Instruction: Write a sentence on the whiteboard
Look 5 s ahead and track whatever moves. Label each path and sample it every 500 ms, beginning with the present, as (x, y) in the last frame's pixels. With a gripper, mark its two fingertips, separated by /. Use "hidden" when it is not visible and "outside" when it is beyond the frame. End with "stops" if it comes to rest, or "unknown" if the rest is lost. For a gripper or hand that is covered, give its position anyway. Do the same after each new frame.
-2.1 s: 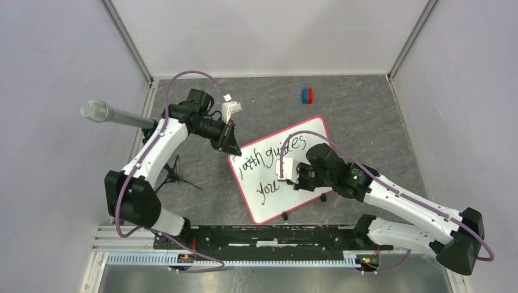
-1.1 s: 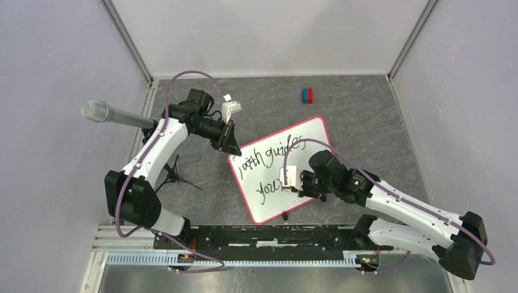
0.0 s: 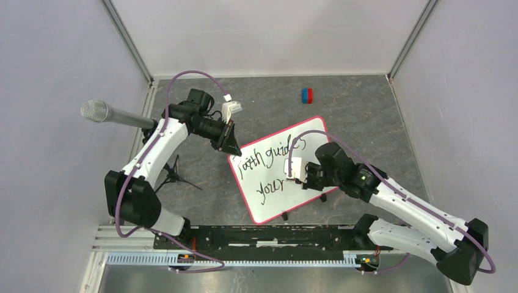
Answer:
white marker pen: (299, 183) (308, 179) (308, 178) (309, 180) (310, 180) (312, 176) (313, 178) (315, 178) (317, 173) stops
robot's right gripper: (298, 180)/(298, 179) (306, 178)/(306, 176) (306, 177)/(306, 175) (307, 178)/(307, 176) (310, 177)/(310, 175) (311, 173)/(311, 172) (312, 177)/(312, 175) (314, 176)/(314, 175) (314, 169)/(315, 168) (319, 174)/(320, 173) (319, 174)/(319, 172)

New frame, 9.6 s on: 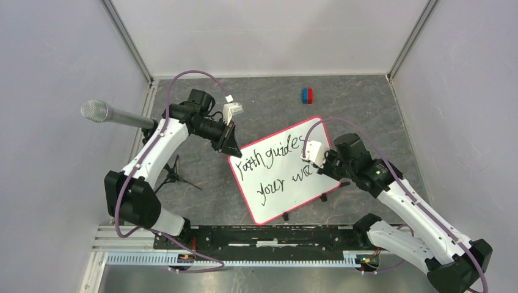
white marker pen: (323, 169) (324, 169) (325, 168) (326, 166) (328, 170) (328, 174) (327, 173) (329, 175) (329, 174) (332, 154) (360, 111)
robot's left gripper: (241, 155)/(242, 156) (241, 155)/(242, 156) (241, 155)/(242, 156) (241, 156)/(242, 156) (241, 156)/(242, 156) (241, 156)/(242, 156) (241, 156)/(242, 156) (241, 156)/(242, 156) (241, 156)/(242, 156) (236, 135)/(243, 142) (257, 103)/(265, 114)
robot's right gripper: (322, 166)/(323, 164) (324, 167)/(325, 165) (326, 166)/(327, 164) (329, 161)/(330, 160) (328, 168)/(329, 167) (326, 182)/(326, 180) (323, 175)/(324, 173) (333, 176)/(333, 174) (333, 176)/(333, 174) (321, 154)/(322, 152) (357, 109)/(359, 108)

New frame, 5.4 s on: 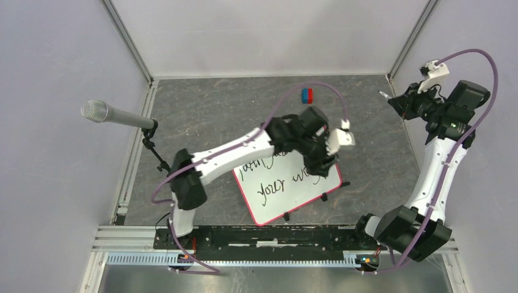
white marker pen: (395, 101) (398, 95) (397, 97) (397, 97) (397, 97) (396, 97) (396, 98) (396, 98) (395, 97) (381, 101) (366, 105)
robot's left gripper: (324, 162)/(326, 174) (351, 180)/(352, 189) (348, 180)/(349, 188) (350, 183)/(350, 189) (348, 186)/(348, 192) (351, 193)/(351, 197) (349, 192)/(349, 199) (345, 192)/(345, 200) (344, 195)/(344, 197) (345, 189)/(345, 191) (318, 165)/(318, 166)
robot's right gripper: (391, 99)/(393, 99) (398, 93)/(400, 93) (394, 96)/(396, 95) (394, 96)/(395, 96) (394, 96)/(395, 96) (394, 96)/(395, 96) (393, 96)/(395, 96) (393, 97)/(394, 96) (392, 97)/(394, 96) (392, 89)/(394, 89) (386, 89)/(388, 88)

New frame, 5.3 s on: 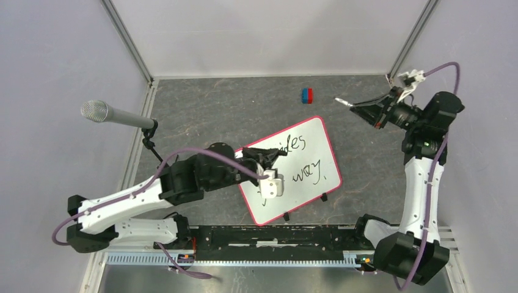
white marker pen: (355, 108) (325, 130) (323, 141) (317, 148) (316, 148) (316, 148) (314, 147) (312, 146) (307, 145) (304, 135) (295, 132)
black marker cap: (281, 153) (278, 140) hidden hidden hidden hidden hidden hidden hidden (282, 126) (274, 129)
robot's left gripper: (278, 151)/(279, 153) (274, 138)/(274, 140) (272, 141)/(271, 143) (273, 147)/(273, 149) (274, 148)/(274, 149) (273, 149)/(273, 151) (275, 150)/(275, 152) (279, 152)/(279, 154) (273, 156)/(273, 157) (280, 129)/(281, 144) (253, 105)/(260, 127)
robot's right gripper: (352, 106)/(353, 105) (323, 130)/(324, 128) (313, 140)/(313, 139) (305, 148)/(305, 147) (303, 150)/(303, 148) (303, 150)/(303, 149) (301, 151)/(302, 150) (297, 153)/(297, 151) (288, 156)/(288, 154) (293, 138)/(293, 137) (291, 126)/(291, 125)

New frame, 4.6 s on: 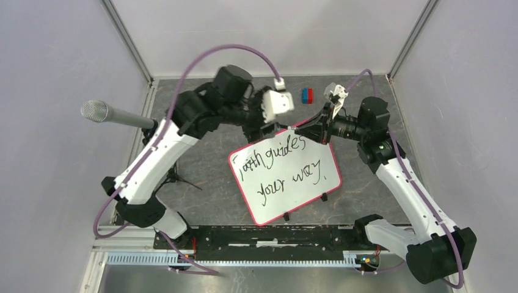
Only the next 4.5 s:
white marker pen: (303, 131) (292, 132) (290, 136) (289, 138) (287, 141) (289, 158) (284, 171) (286, 163) (316, 134) (370, 131)
black marker cap: (282, 126) (270, 129) hidden hidden hidden hidden hidden hidden (305, 122) (363, 117)
robot's left gripper: (270, 115)/(274, 135) (253, 111)/(257, 133) (265, 131)/(265, 140) (266, 136)/(266, 139) (264, 139)/(264, 142) (264, 155)/(263, 158) (265, 153)/(264, 156) (266, 150)/(264, 153) (264, 111)/(266, 141) (235, 98)/(253, 114)
robot's right gripper: (295, 130)/(296, 128) (287, 131)/(287, 129) (283, 136)/(283, 134) (282, 138)/(282, 137) (279, 142)/(279, 140) (285, 148)/(287, 129) (282, 167)/(282, 150) (281, 168)/(281, 168) (316, 131)/(316, 131) (369, 138)/(369, 138)

